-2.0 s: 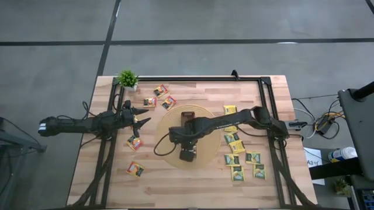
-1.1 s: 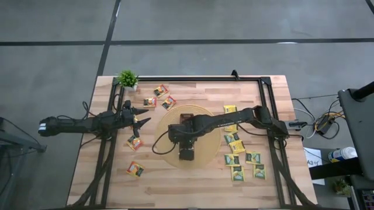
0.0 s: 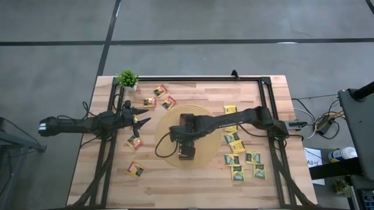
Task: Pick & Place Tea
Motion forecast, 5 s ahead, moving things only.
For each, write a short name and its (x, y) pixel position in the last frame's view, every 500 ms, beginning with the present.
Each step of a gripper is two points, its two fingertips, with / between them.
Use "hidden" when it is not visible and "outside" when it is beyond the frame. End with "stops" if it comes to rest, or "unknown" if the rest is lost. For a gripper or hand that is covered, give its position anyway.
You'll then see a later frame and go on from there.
robot's right gripper: (186, 141)/(186, 134) (185, 148)/(185, 143) (184, 146)/(185, 141) (191, 140)/(191, 135) (203, 124)/(205, 120) (214, 104)/(218, 101) (229, 97)/(237, 94) (225, 93)/(234, 90) (229, 101)/(237, 100) (230, 107)/(238, 106) (226, 109)/(234, 108)

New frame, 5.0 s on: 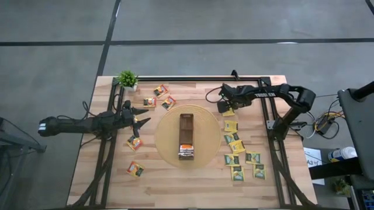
yellow tea bag: (228, 111) (227, 111) (227, 112) (227, 111) (226, 111) hidden hidden hidden hidden (196, 115) (194, 115)
robot's right gripper: (226, 109)/(234, 108) (226, 107)/(233, 105) (224, 112)/(231, 110) (223, 111)/(229, 109) (226, 109)/(226, 109) (214, 107)/(214, 107) (203, 107)/(204, 107) (206, 112)/(206, 112) (203, 115)/(203, 114) (197, 113)/(197, 112) (197, 115)/(197, 115)

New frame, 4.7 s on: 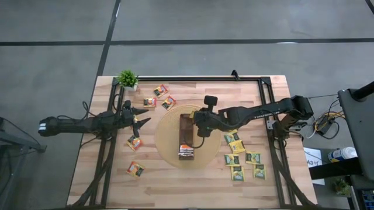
robot's right gripper: (197, 112)/(197, 112) (195, 116)/(195, 116) (189, 113)/(189, 113) (189, 109)/(189, 109) (187, 111)/(187, 111) (182, 115)/(182, 115) (184, 114)/(184, 114) (185, 116)/(185, 116) (186, 115)/(186, 115) (187, 114)/(187, 114) (187, 112)/(187, 112)

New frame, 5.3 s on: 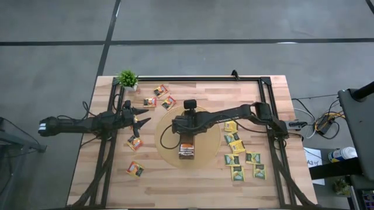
robot's right gripper: (187, 113)/(187, 112) (187, 117)/(187, 113) (191, 117)/(191, 111) (186, 118)/(185, 112) (188, 117)/(187, 112) (188, 114)/(187, 109) (186, 114)/(186, 108) (187, 112)/(186, 107) (186, 112)/(186, 107) (187, 112)/(188, 106) (197, 121)/(195, 115)

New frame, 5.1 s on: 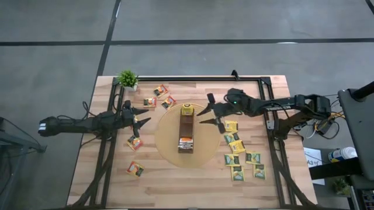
robot's right gripper: (199, 122)/(197, 115) (215, 139)/(209, 134) (227, 151)/(221, 148) (227, 150)/(221, 148) (214, 140)/(210, 137) (230, 124)/(231, 121) (235, 126)/(236, 122) (233, 128)/(235, 124) (233, 126)/(233, 125) (233, 119)/(233, 119) (228, 124)/(228, 124)

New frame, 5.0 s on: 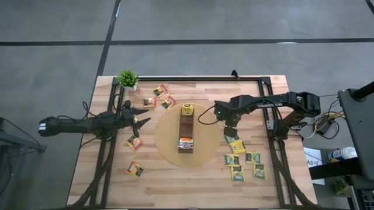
yellow tea bag: (230, 125) (230, 123) (230, 123) hidden (219, 105) (210, 98) (199, 100) (189, 108) (187, 112) stops
robot's right gripper: (228, 124)/(228, 124) (229, 128)/(230, 121) (231, 130)/(232, 123) (232, 125)/(232, 124) (226, 109)/(226, 109) (216, 96)/(216, 96) (204, 98)/(204, 98) (194, 105)/(194, 105) (192, 110)/(192, 110) (190, 112)/(190, 112) (188, 112)/(188, 112)

